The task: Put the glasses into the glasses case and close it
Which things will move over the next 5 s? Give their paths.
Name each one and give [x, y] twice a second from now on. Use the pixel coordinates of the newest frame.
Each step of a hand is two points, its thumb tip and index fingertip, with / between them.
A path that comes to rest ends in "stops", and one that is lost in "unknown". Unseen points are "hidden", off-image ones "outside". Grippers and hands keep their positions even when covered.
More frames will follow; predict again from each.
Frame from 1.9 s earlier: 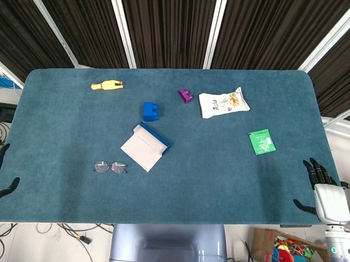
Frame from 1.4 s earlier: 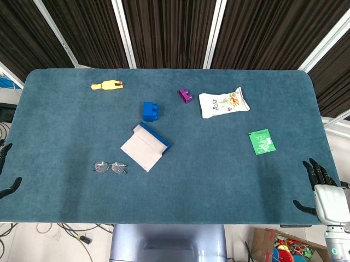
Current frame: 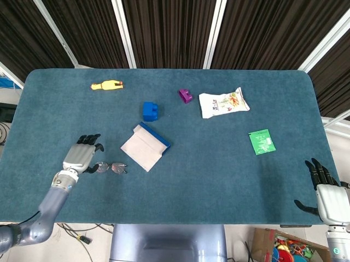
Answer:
wire-rimmed glasses: [110, 168] [110, 168] [110, 168] [110, 168] [111, 168] [110, 167] [113, 162] [122, 155] [135, 150] [144, 148] [146, 146]
left robot hand: [97, 165]/[103, 150] [107, 165]/[110, 156] [110, 165]/[112, 160] [110, 165]/[111, 162] [111, 165]/[112, 163] [110, 165]/[111, 162] [113, 160]/[115, 157] [121, 153]/[124, 149] [135, 148]/[137, 144] [143, 146]/[146, 142] [145, 144]/[147, 141]

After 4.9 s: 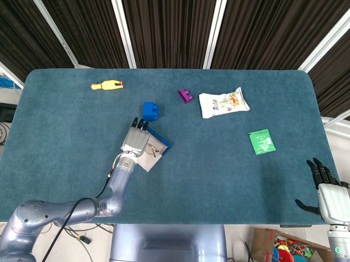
wire-rimmed glasses: [146, 146] [148, 145] [150, 145] [150, 145] [149, 144] [149, 144] [149, 144] [149, 144] [150, 144] [151, 142] [152, 141]
left robot hand: [145, 145]/[147, 141] [147, 144]/[149, 140] [149, 143]/[152, 138] [147, 142]/[152, 133] [142, 145]/[150, 126] [137, 157]/[146, 135] [137, 164]/[146, 141] [140, 166]/[149, 144] [141, 164]/[150, 143] [143, 161]/[152, 141] [145, 158]/[153, 138]

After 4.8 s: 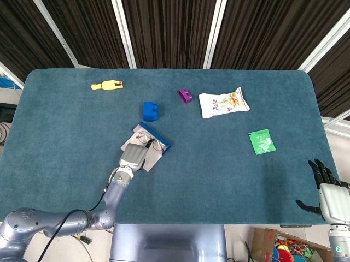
wire-rimmed glasses: [151, 141] [153, 140] [154, 140] [154, 140] [154, 140] [154, 140] [154, 140] [155, 139] [158, 135] [160, 133] [161, 132]
blue glasses case: [145, 146] [145, 146] [145, 146] [145, 146] [145, 146] [145, 146] [146, 146] [148, 145] [152, 142] [156, 136] [157, 136]
left robot hand: [144, 159]/[153, 139] [145, 156]/[154, 136] [145, 158]/[154, 138] [139, 159]/[150, 137] [129, 161]/[144, 136] [126, 161]/[142, 139] [131, 160]/[147, 143] [135, 159]/[149, 143] [140, 155]/[152, 142] [145, 146]/[157, 134] [147, 144]/[156, 134]

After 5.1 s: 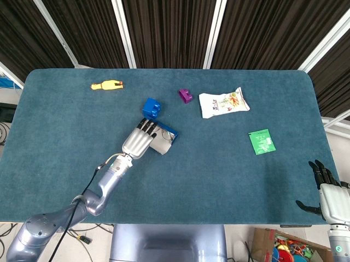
wire-rimmed glasses: [161, 132] [161, 132] [161, 132] [158, 134] [151, 141] [147, 145] hidden hidden hidden hidden hidden
blue glasses case: [156, 136] [156, 136] [156, 136] [154, 137] [150, 142] stops
left robot hand: [147, 144]/[156, 134] [145, 144]/[151, 134] [143, 144]/[149, 134] [141, 144]/[146, 136] [135, 145]/[140, 137] [135, 142]/[141, 134] [141, 140]/[148, 131] [145, 139]/[152, 129] [147, 138]/[155, 126] [147, 139]/[158, 120] [138, 139]/[151, 116]

